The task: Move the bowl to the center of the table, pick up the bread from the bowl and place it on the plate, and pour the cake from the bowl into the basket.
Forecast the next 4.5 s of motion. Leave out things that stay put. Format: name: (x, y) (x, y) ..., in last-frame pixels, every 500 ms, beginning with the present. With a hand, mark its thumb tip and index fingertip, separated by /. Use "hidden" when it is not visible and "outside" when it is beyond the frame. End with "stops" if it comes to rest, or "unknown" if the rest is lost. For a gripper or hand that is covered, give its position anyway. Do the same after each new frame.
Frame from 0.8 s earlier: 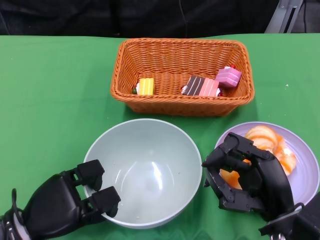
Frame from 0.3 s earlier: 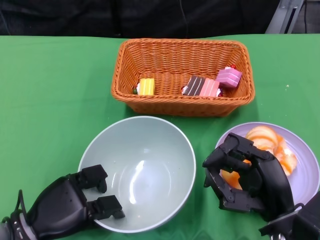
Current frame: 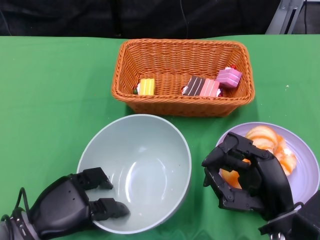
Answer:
pale blue-green bowl: (134, 174) (137, 167) stops
left robot hand: (108, 223)/(127, 211) (111, 226)/(141, 184) (106, 229)/(138, 166) (107, 201)/(129, 154) (108, 173)/(121, 141) (110, 153)/(116, 140) (120, 159)/(123, 153) (123, 163)/(125, 159) (124, 165)/(125, 161) (124, 168)/(126, 165)
right robot hand: (206, 169)/(202, 164) (205, 172)/(201, 167) (205, 171)/(201, 167) (206, 170)/(203, 166) (208, 169)/(205, 165) (212, 166)/(209, 162) (215, 160)/(212, 156) stops

